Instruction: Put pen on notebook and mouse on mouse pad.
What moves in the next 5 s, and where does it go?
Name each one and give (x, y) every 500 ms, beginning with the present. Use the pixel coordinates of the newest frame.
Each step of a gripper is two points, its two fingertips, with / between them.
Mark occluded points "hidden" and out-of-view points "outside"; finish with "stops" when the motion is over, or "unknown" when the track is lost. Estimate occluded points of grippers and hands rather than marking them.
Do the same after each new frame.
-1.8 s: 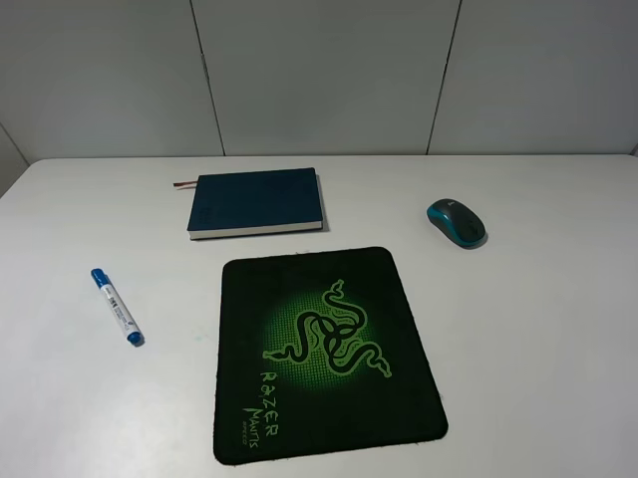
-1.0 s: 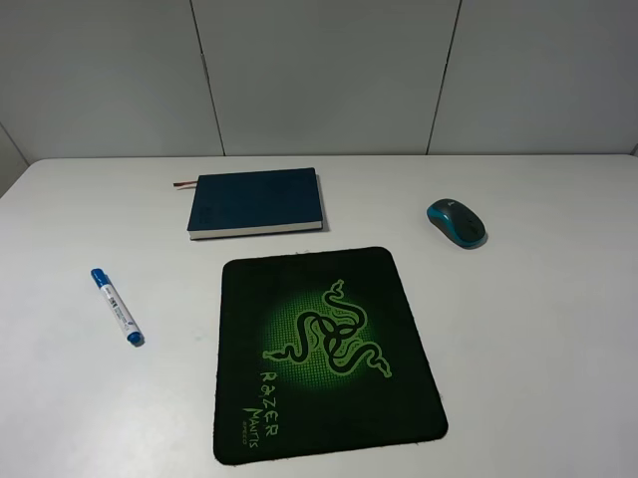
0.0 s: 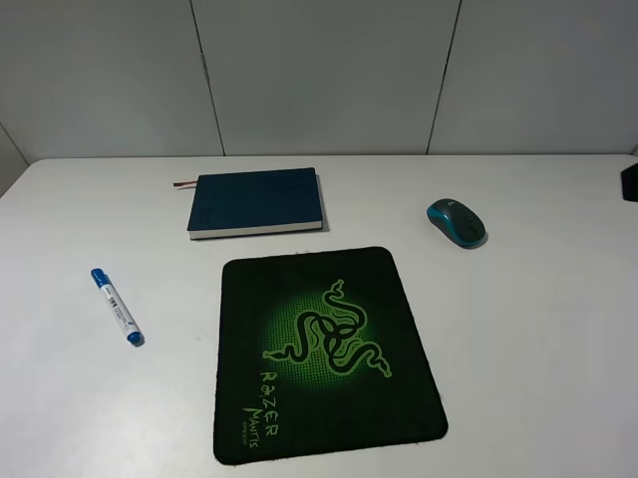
gray and teal mouse: (457, 223) (457, 223) (457, 223) (457, 223) (457, 223) (457, 222) (459, 221) (463, 221) (472, 210) (481, 199) (456, 197)
right gripper: (625, 198)/(636, 176) (528, 192)/(582, 169) (476, 196)/(534, 173) (455, 208)/(505, 184) (448, 218)/(493, 194) (446, 227)/(486, 204) (446, 234)/(479, 214) (450, 234)/(479, 216) (456, 222)/(488, 204) (463, 209)/(497, 192) (437, 208)/(474, 190)

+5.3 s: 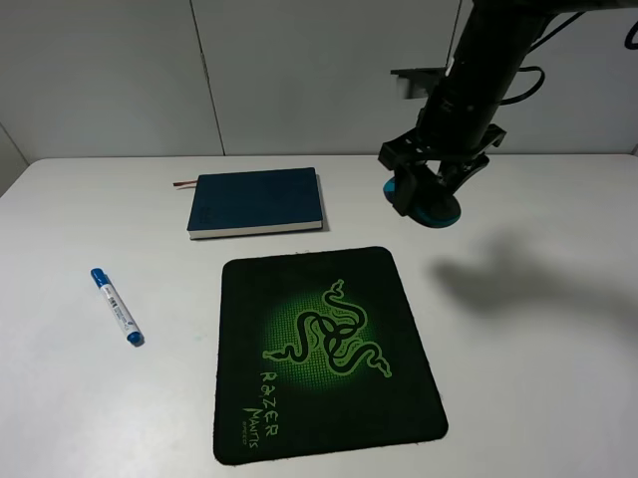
gray and teal mouse: (423, 202) (349, 234) (345, 280) (342, 326) (339, 340) stops
right gripper: (403, 214)/(441, 195) (329, 250)/(367, 227) (326, 295)/(364, 272) (323, 340)/(361, 318) (318, 356)/(365, 329) (310, 352)/(374, 317) (340, 336)/(420, 288) (420, 361)/(515, 332) (531, 395)/(601, 383) (620, 413)/(636, 398) outside

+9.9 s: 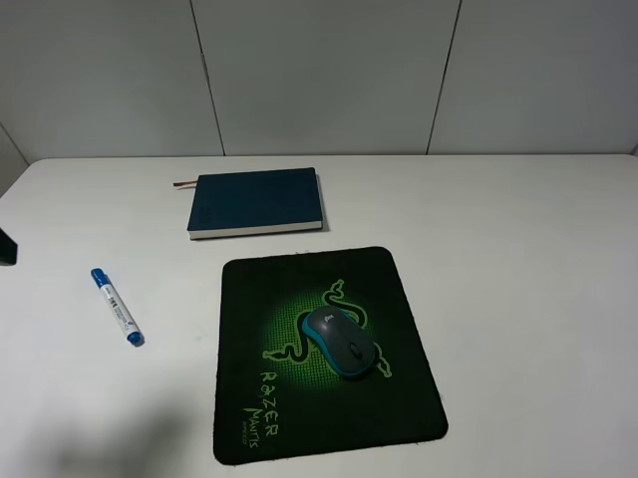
blue and white marker pen: (117, 307) (117, 307) (117, 307) (117, 307) (117, 307) (117, 307) (117, 307) (123, 303) (113, 281) (83, 243) (73, 182)
left gripper: (15, 260)/(0, 309) (86, 258)/(1, 304) (124, 270)/(38, 314) (153, 280)/(75, 324) (158, 278)/(85, 322) (154, 287)/(94, 325) (137, 301)/(113, 317) (134, 301)/(118, 311) (125, 280)/(108, 290) (97, 244)/(77, 251) (88, 184)/(67, 188)

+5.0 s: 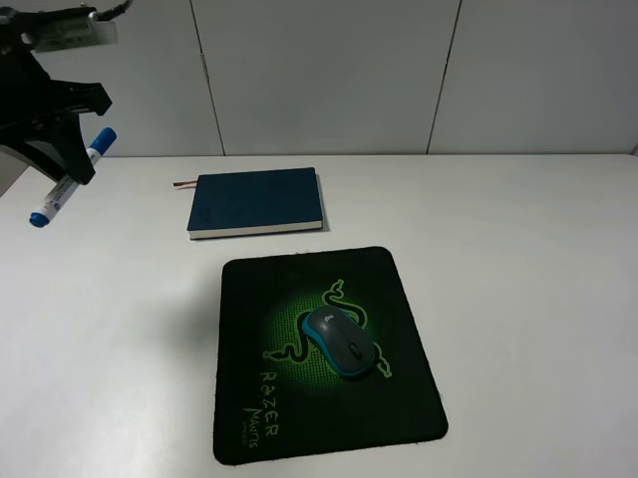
blue and white marker pen: (73, 177) (117, 154) (183, 162) (226, 176) (239, 195) (246, 203) stops
left gripper: (88, 179)/(66, 183) (128, 156)/(109, 158) (190, 166)/(176, 165) (232, 181)/(220, 177) (245, 201)/(237, 193) (252, 210)/(244, 200) (259, 211)/(240, 193) (270, 204)/(230, 172) (268, 154)/(223, 124) (235, 114)/(178, 83) (170, 110)/(97, 80)

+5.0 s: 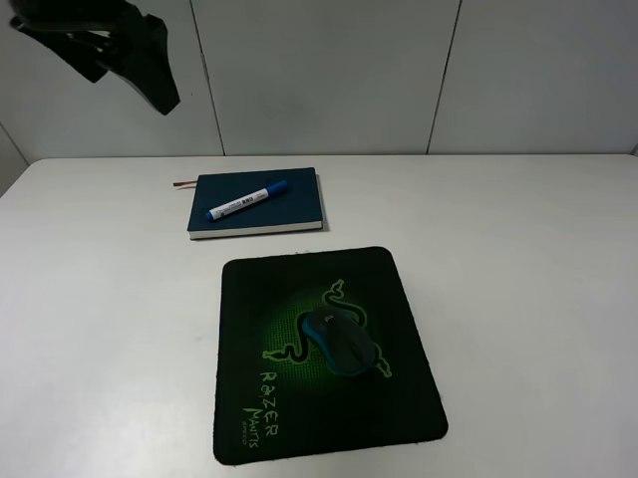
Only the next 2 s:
left gripper: (170, 110)/(97, 80) (111, 154)/(22, 119) outside outside outside

